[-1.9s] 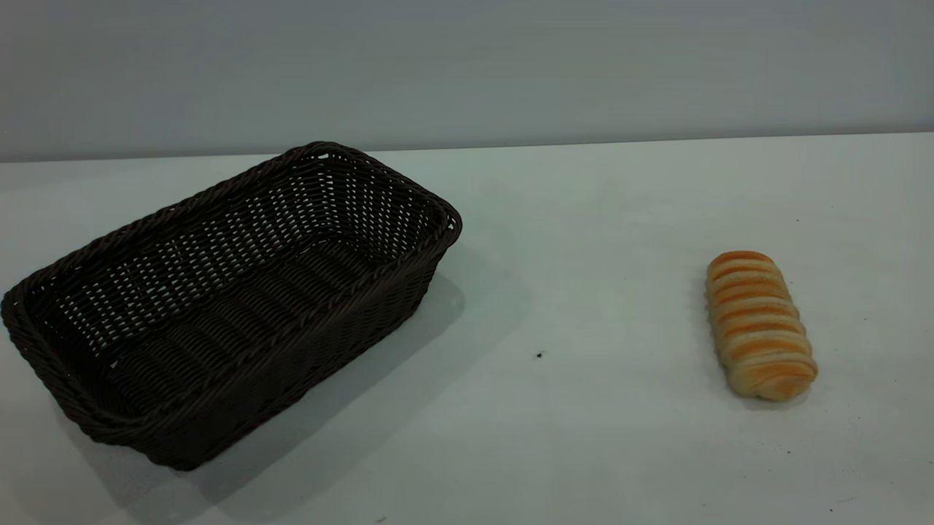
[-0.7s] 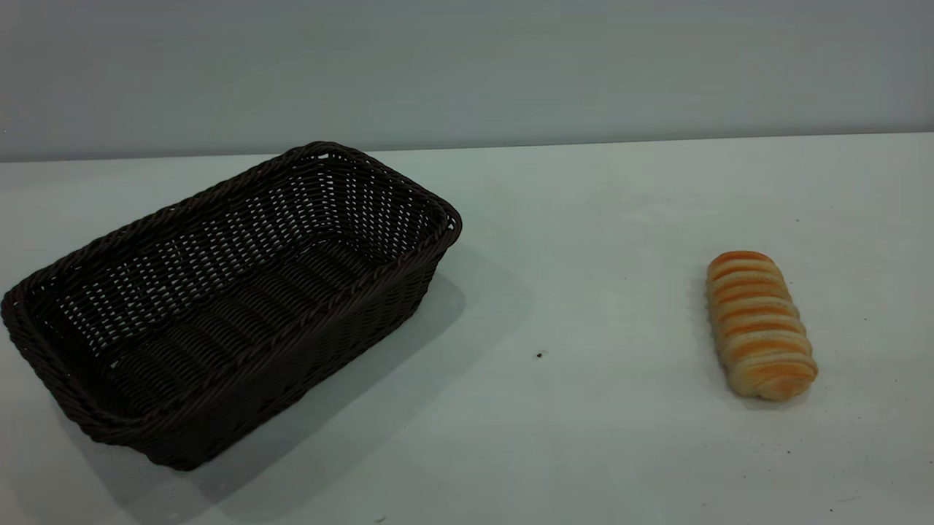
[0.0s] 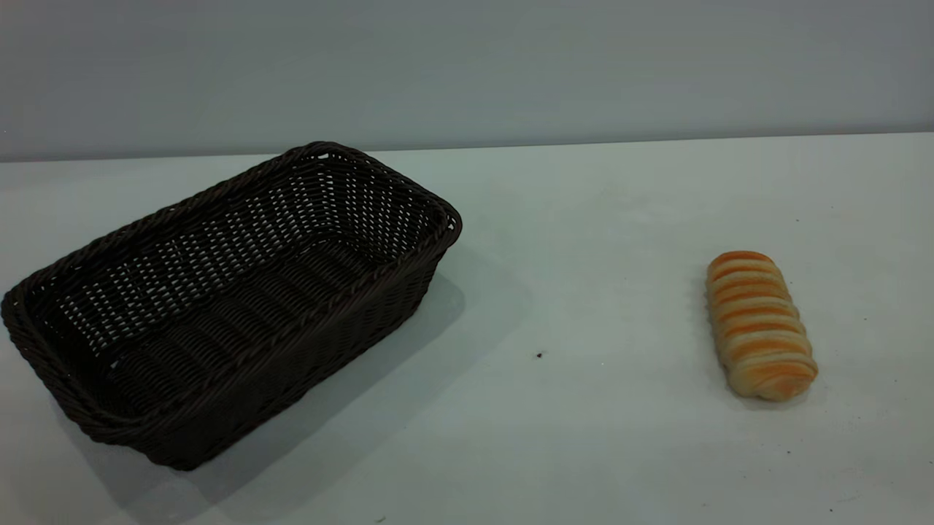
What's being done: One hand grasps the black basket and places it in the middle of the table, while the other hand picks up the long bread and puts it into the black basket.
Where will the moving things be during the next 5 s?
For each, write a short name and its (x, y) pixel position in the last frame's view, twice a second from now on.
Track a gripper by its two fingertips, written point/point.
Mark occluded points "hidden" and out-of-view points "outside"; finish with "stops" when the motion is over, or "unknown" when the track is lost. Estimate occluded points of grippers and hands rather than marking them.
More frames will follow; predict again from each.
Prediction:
black wicker basket: (233, 303) (233, 303) (233, 303) (233, 303) (236, 299) (267, 263) (283, 276) (291, 278) (319, 273) (392, 297) (431, 321)
robot's left gripper: outside outside outside outside/(53, 358) (34, 372)/(111, 357) (65, 358)/(138, 343) (74, 340)/(146, 325) (95, 329)/(163, 314) (127, 361)/(177, 349) (200, 325)/(218, 321) (252, 337)/(269, 334)

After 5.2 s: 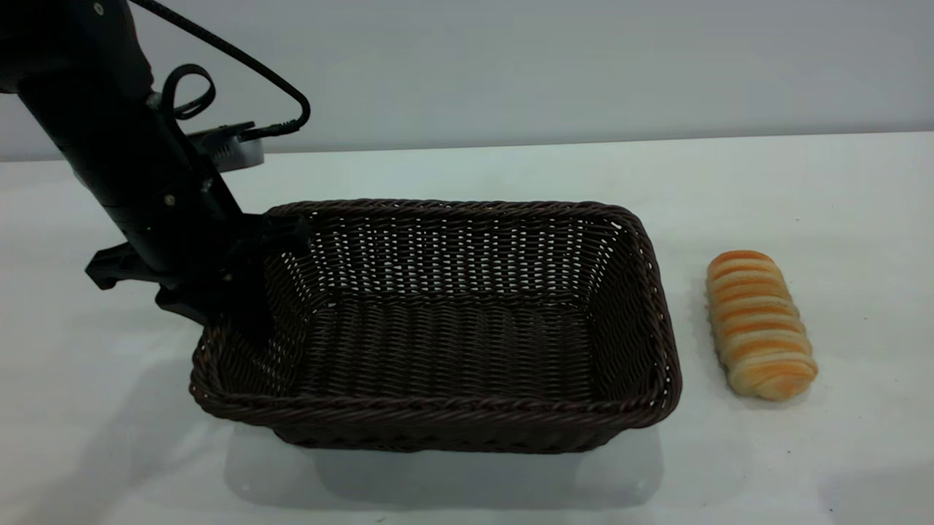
long striped bread: (760, 325) (760, 325) (763, 326) (766, 327) (772, 312) (800, 123) (595, 176) (569, 283) (565, 312) (560, 340) (560, 340)
robot's left gripper: (252, 336)/(269, 334) (224, 301)/(299, 291) (191, 140)/(259, 131) (123, 4)/outside outside outside outside outside outside outside outside
robot's right gripper: outside (864, 246)/outside (777, 260)/(850, 264) (734, 328)/(795, 330) (795, 332)/(800, 332) (816, 116)/(821, 116) (612, 188)/(616, 188) (570, 237)/(591, 233) (576, 136)/(608, 127) outside outside

